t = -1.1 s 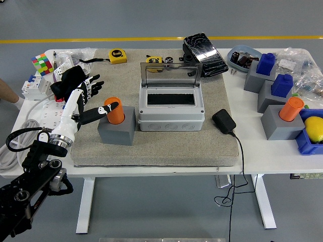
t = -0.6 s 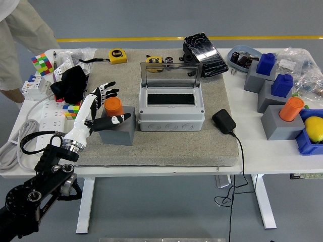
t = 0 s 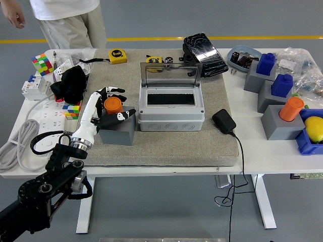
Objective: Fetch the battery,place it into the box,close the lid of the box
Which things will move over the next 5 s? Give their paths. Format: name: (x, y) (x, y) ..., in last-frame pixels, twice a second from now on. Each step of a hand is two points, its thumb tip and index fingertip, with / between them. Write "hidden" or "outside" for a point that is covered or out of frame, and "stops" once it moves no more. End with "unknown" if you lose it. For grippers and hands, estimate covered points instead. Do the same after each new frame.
orange cylindrical battery: (115, 110) (114, 112) (115, 108) (140, 88) (155, 85) (157, 83) (170, 104) stops
transparent box lid: (171, 75) (171, 75) (171, 75) (171, 75) (171, 74) (172, 74) (172, 74) (172, 74) (172, 74) (171, 80) (171, 88)
robot hand: (135, 110)/(125, 91) (135, 105)/(124, 103) (135, 99)/(126, 100) (164, 91)/(157, 79) (174, 93)/(172, 77) (176, 92)/(173, 74) (180, 98)/(186, 66) (187, 91)/(190, 55) (181, 88)/(177, 52) (180, 101)/(175, 66) (179, 114)/(175, 80)
human hand on the left: (24, 23)/(22, 27) (69, 41)/(68, 44) (92, 23)/(91, 26) (105, 18)/(106, 20) (107, 19)/(107, 22) (108, 21)/(107, 25) (108, 22)/(107, 26) (109, 23)/(108, 26) stops
human hand on the right: outside (159, 10)/(157, 17) (190, 40)/(192, 52) (189, 73)/(201, 89) (190, 80)/(203, 96) stops

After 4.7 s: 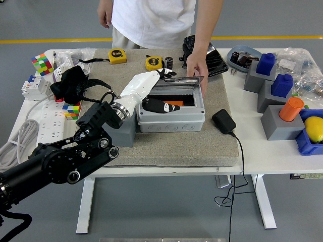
transparent box lid: (171, 82) (171, 92) (171, 96) stops
robot hand: (180, 108)/(176, 74) (179, 117)/(175, 85) (161, 93)/(152, 62) (100, 57)/(84, 35) (49, 46)/(32, 32) (31, 46)/(13, 33) (34, 47)/(17, 35) (38, 51)/(22, 40) (39, 53)/(24, 43) stops
human hand on the left: (109, 24)/(108, 28) (110, 23)/(110, 27) (99, 18)/(99, 21) outside outside outside outside outside outside outside outside
human hand on the right: (189, 80)/(203, 96) (189, 80)/(203, 96) (187, 76)/(203, 87) (83, 42)/(92, 48) outside outside outside outside outside outside outside

